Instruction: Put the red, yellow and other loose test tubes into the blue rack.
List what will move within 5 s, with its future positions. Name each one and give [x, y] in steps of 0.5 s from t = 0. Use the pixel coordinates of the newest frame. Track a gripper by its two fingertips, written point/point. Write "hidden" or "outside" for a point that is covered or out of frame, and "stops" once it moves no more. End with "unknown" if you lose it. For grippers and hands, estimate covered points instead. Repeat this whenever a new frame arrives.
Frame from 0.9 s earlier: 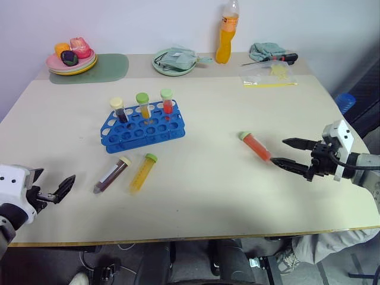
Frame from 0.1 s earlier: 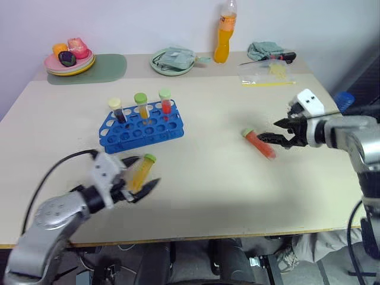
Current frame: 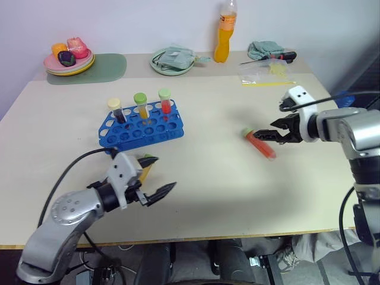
red test tube with light green cap: [259, 144] [257, 145] [246, 135] [160, 97] [160, 106] [158, 108] [161, 116] [166, 119] [167, 119] stops
yellow test tube with green cap: [141, 173] [140, 174] [136, 176] [138, 175] [134, 177] [134, 178] [134, 178] [136, 176] [138, 175] [141, 177] [143, 159]
dark brown test tube with cream cap: [110, 176] [109, 176] [105, 178] [107, 177] [103, 180] [102, 180] [102, 180] [105, 179] [106, 178] [106, 178] [109, 176]
left gripper: [159, 158]/[177, 182] [176, 165]/[192, 191] [176, 166]/[192, 192] [124, 150]/[147, 162] [119, 147]/[144, 159] [121, 142]/[146, 154] [122, 143]/[146, 155] [121, 143]/[146, 154] [129, 152]/[151, 165] [139, 163]/[156, 172] [139, 149]/[152, 152]
right gripper: [270, 124]/[252, 135] [260, 132]/[246, 142] [245, 127]/[235, 135] [164, 87]/[149, 92] [164, 96]/[151, 100] [162, 100]/[150, 105] [164, 98]/[149, 107] [180, 102]/[167, 117] [196, 121]/[190, 146] [197, 135]/[196, 164] [195, 134]/[191, 162]

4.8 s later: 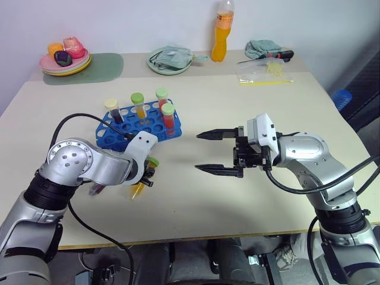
red test tube with light green cap: [169, 119] [173, 118] [174, 118] [172, 119] [171, 119] [169, 119] [168, 119] [167, 119] [172, 119] [176, 118] [176, 118]
yellow test tube with green cap: [144, 178] [140, 131] [142, 108] [148, 113] [146, 119] [144, 125] [143, 125] [142, 125] [148, 124] [152, 123] [152, 123]
dark brown test tube with cream cap: [107, 177] [112, 175] [113, 175] [111, 175] [110, 176] [108, 177] [107, 177] [105, 178] [95, 130] [106, 108] [119, 117]
left gripper: [142, 167]/[154, 172] [134, 121]/[147, 123] [135, 99]/[148, 99] [140, 104]/[153, 105] [131, 103]/[151, 106] [102, 116]/[130, 128] [95, 150]/[118, 165] [103, 165]/[119, 175] [88, 120]/[104, 122] [97, 100]/[112, 98] [111, 108]/[125, 106]
right gripper: [196, 137]/[194, 166] [193, 131]/[186, 156] [193, 129]/[181, 150] [194, 129]/[182, 150] [194, 131]/[183, 152] [197, 132]/[185, 153] [196, 134]/[185, 156] [195, 141]/[185, 164] [192, 143]/[183, 167] [191, 140]/[182, 164] [192, 139]/[183, 163]

